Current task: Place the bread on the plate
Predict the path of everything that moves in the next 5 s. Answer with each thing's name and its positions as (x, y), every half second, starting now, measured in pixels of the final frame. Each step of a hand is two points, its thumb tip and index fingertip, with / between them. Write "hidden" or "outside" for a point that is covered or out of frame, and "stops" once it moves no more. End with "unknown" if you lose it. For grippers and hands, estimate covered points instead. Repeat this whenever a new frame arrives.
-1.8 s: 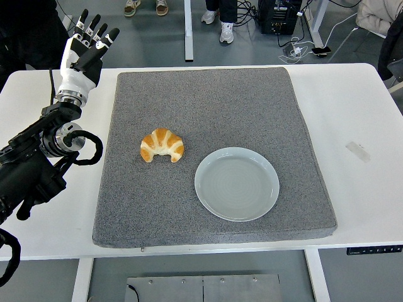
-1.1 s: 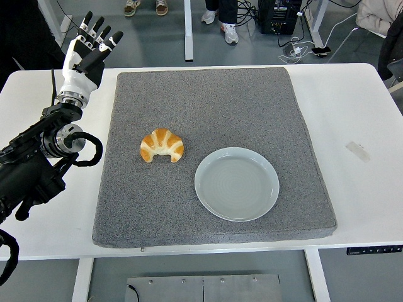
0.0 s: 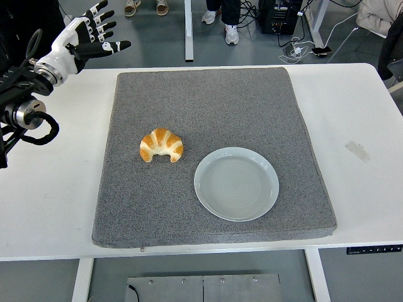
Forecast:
croissant: (162, 145) (162, 145) (162, 145) (162, 145) (162, 145) (162, 145) (162, 145) (162, 145) (162, 142) (162, 143) (158, 129)
black and white robot hand: (130, 43)/(106, 2) (151, 94)/(148, 37) (153, 122)/(163, 65) (153, 145)/(173, 90) (155, 158)/(181, 107) (158, 163)/(185, 115) (159, 162)/(185, 116) (161, 159)/(186, 115) (165, 156)/(186, 122) (164, 155)/(183, 133) (162, 140)/(178, 122)

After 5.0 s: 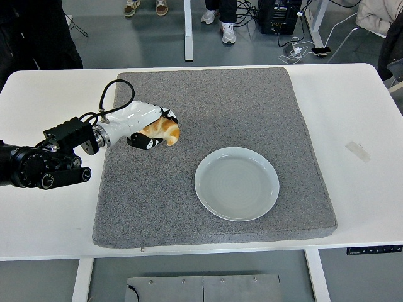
croissant: (158, 129) (156, 90) (168, 69) (206, 88) (230, 125) (241, 157) (237, 176) (233, 186) stops
black and white robot hand: (162, 140)/(178, 122) (162, 102)/(177, 81) (176, 81)/(193, 60) (211, 98)/(233, 80) (233, 134)/(256, 119) (242, 166)/(265, 153) (237, 183)/(260, 172) (232, 192)/(255, 182) (232, 192)/(258, 179) (226, 197)/(266, 170) (219, 195)/(266, 162)

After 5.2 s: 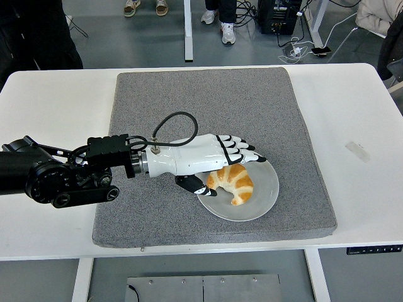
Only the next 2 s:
black and white robot hand: (217, 194)/(266, 160) (196, 105)/(204, 34) (161, 52)/(125, 0) (138, 46)/(95, 8) (129, 50)/(89, 26)

